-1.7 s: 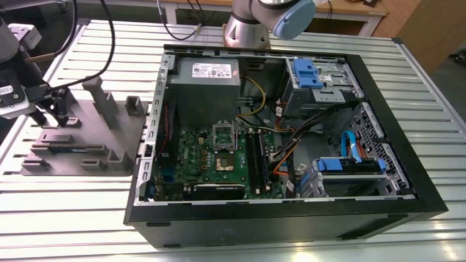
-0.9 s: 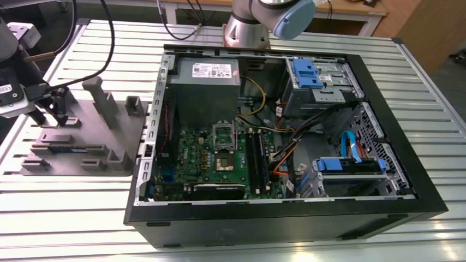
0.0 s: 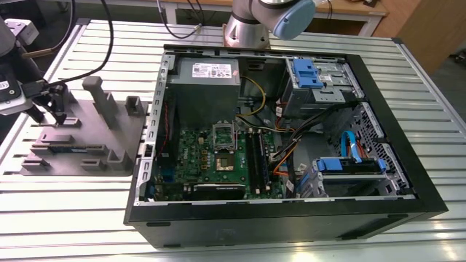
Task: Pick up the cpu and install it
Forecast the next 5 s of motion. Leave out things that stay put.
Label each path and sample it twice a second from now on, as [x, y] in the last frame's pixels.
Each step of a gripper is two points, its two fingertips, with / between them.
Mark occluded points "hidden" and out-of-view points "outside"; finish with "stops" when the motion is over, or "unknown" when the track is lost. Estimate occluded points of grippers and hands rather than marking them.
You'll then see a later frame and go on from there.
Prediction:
square silver CPU: [49, 119] [48, 118] [46, 116] [45, 115] [43, 113] [41, 111] [40, 110] [39, 109] stops
gripper: [65, 125]/[46, 125] [64, 124]/[45, 124] [63, 123]/[44, 123] [62, 122]/[43, 121] [60, 120]/[41, 119] [58, 117]/[39, 117] [57, 116]/[37, 115] [56, 115]/[37, 115] stops

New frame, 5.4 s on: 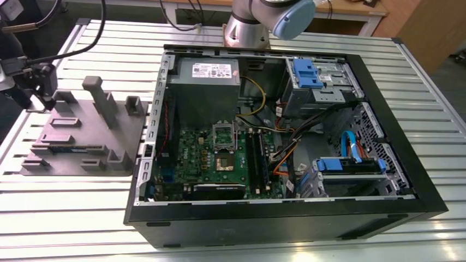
square silver CPU: [36, 106] [35, 104] [33, 102] [32, 100] [29, 98] [28, 95] [25, 93] [23, 91] [20, 88] [17, 85] [15, 81]
gripper: [54, 112]/[34, 111] [52, 110]/[32, 110] [51, 109]/[31, 108] [49, 106]/[29, 106] [47, 104]/[27, 104] [46, 102]/[25, 101] [44, 100]/[22, 99] [42, 97]/[20, 96] [40, 95]/[18, 94] [37, 92]/[15, 91] [35, 89]/[12, 88]

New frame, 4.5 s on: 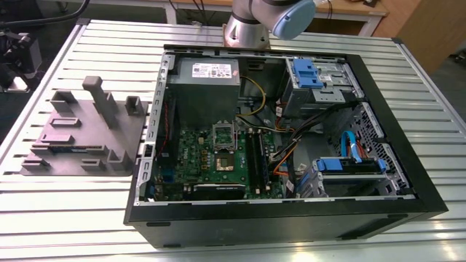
square silver CPU: [17, 85] [15, 81] [12, 77] [9, 74] [6, 70] [3, 67] [1, 63] [1, 63] [2, 63] [5, 63] [9, 63]
gripper: [37, 92]/[15, 91] [35, 89]/[12, 88] [32, 85]/[9, 85] [29, 81]/[6, 81] [26, 78]/[2, 77] [23, 75]/outside [20, 71]/outside [20, 71]/outside [21, 71]/outside [25, 71]/[1, 70] [29, 71]/[5, 70]

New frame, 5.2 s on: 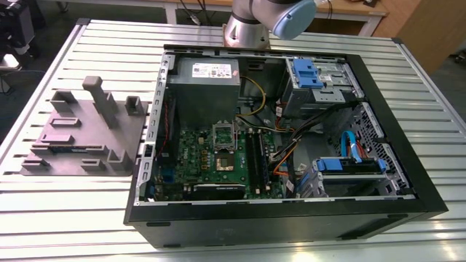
square silver CPU: [10, 63] [12, 63] [12, 63] [12, 63] [15, 62] [15, 61] [13, 59] [14, 57] [17, 57] [21, 57] [24, 57]
gripper: [30, 71]/[6, 70] [32, 71]/[7, 70] [32, 71]/[8, 70] [32, 71]/[8, 70] [35, 71]/[11, 70] [35, 70]/[11, 70] [32, 66]/[7, 65] [32, 66]/[7, 65] [37, 66]/[13, 65] [41, 66]/[16, 65] [43, 66]/[18, 65]

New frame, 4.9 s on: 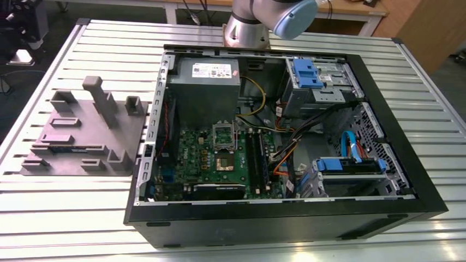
square silver CPU: [23, 57] [25, 57] [27, 57] [29, 57] [31, 57] [34, 57] [35, 58] [36, 58] [38, 58] [40, 58] [44, 58]
gripper: [42, 66]/[18, 65] [44, 66]/[20, 65] [46, 66]/[22, 65] [48, 66]/[23, 65] [50, 66]/[25, 65] [52, 66]/[28, 65] [53, 66]/[29, 65] [54, 66]/[30, 65] [55, 66]/[31, 65] [58, 66]/[34, 66] [62, 67]/[37, 66]

